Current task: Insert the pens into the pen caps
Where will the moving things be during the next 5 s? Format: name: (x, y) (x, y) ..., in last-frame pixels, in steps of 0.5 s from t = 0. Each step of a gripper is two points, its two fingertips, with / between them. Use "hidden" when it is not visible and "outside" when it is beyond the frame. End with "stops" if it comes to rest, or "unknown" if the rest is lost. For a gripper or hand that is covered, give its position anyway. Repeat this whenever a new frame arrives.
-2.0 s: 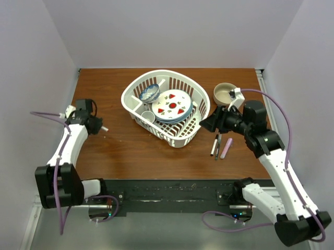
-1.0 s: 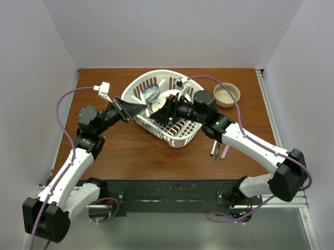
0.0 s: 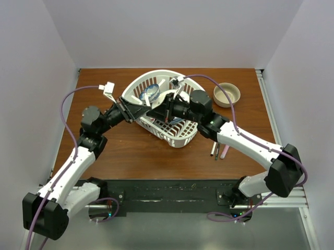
white marker pen: (148, 106) (167, 104) (185, 104) (195, 106) (194, 107) (195, 107) (198, 108) (199, 107) (199, 106) stops
robot's left gripper: (149, 107)/(150, 107) (128, 91)/(135, 90) (76, 98)/(85, 93) (75, 112)/(81, 108) (80, 114)/(86, 110) (86, 113)/(91, 109) (86, 114)/(92, 110) (71, 114)/(76, 109) (79, 114)/(81, 109) (82, 119)/(84, 114) (83, 118)/(85, 115)
robot's right gripper: (148, 114)/(148, 113) (163, 110)/(164, 110) (187, 113)/(188, 112) (192, 116)/(193, 115) (192, 117)/(193, 116) (193, 117)/(194, 116) (195, 117)/(195, 117) (196, 117)/(197, 116) (197, 115)/(198, 115) stops

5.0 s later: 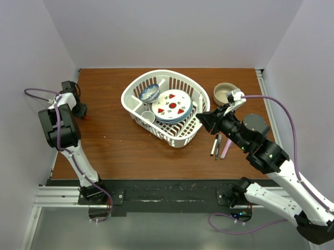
white marker pen: (200, 105) (206, 103) (205, 106) (189, 115) (168, 122) (162, 123) (161, 122) stops
red pen cap: (87, 118) (87, 118) (97, 127) (119, 113) (150, 106) (158, 104) (157, 105) (157, 106) (156, 105) (155, 105) (155, 108)
robot's left gripper: (83, 118)/(85, 115) (86, 118)/(86, 117) (95, 125)/(96, 124) (115, 111)/(116, 110) (155, 100)/(156, 100) (155, 97)/(156, 97) (155, 102)/(156, 102) (155, 102)/(155, 101) (154, 101)/(154, 101) (153, 101)/(154, 101) (153, 105)/(154, 104)
robot's right gripper: (198, 114)/(199, 113) (202, 112)/(203, 111) (202, 116)/(203, 116) (190, 124)/(191, 124) (166, 131)/(166, 131) (161, 131)/(161, 130) (160, 129)/(161, 129) (159, 130)/(160, 129) stops

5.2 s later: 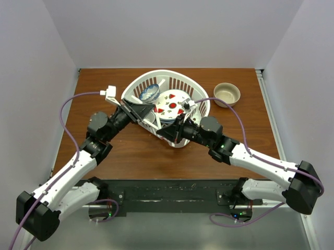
white marker pen: (158, 122) (156, 121) (157, 121) (158, 121) (157, 122) (157, 122) (156, 123) (151, 120) (149, 120) (148, 119) (152, 109)
red pen cap: (155, 109) (154, 111) (153, 109) (153, 107) (153, 107) (153, 109) (151, 112) (146, 110) (144, 110) (143, 109) (149, 99)
robot's left gripper: (153, 105)/(154, 105) (153, 108)/(153, 108) (155, 109)/(156, 110) (154, 106)/(157, 108) (155, 105)/(157, 108) (154, 106)/(155, 108) (152, 111)/(152, 111) (147, 108)/(147, 108) (146, 111)/(146, 111) (146, 110)/(146, 110) (148, 105)/(148, 105)
robot's right gripper: (158, 131)/(158, 131) (156, 131)/(156, 130) (156, 130)/(157, 130) (156, 130)/(157, 130) (156, 131)/(156, 130) (156, 131)/(156, 130) (157, 131)/(157, 130) (152, 126)/(153, 125) (153, 126)/(154, 126) (150, 126)/(151, 125) (151, 121)/(152, 120)

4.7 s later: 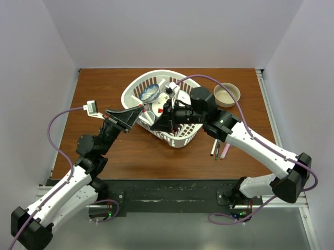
white marker pen: (148, 119) (155, 99) (163, 80) (182, 76) (215, 97) (212, 135) (208, 144) stops
red pen cap: (142, 109) (155, 90) (168, 71) (190, 68) (219, 90) hidden hidden hidden hidden (211, 135) (211, 135)
robot's left gripper: (146, 109)/(146, 109) (151, 105)/(151, 105) (168, 140)/(168, 140) (166, 128)/(169, 131) (148, 108)/(164, 118) (127, 111)/(146, 121) (122, 114)/(142, 122) (120, 113)/(140, 120) (121, 111)/(140, 118) (130, 113)/(147, 123) (132, 114)/(147, 123)
robot's right gripper: (151, 125)/(152, 124) (152, 120)/(152, 120) (156, 82)/(157, 81) (163, 80)/(164, 79) (208, 103)/(210, 103) (212, 149)/(213, 149) (204, 148)/(205, 149) (205, 149)/(209, 150) (205, 125)/(221, 128) (214, 121)/(230, 120) (214, 124)/(229, 123)

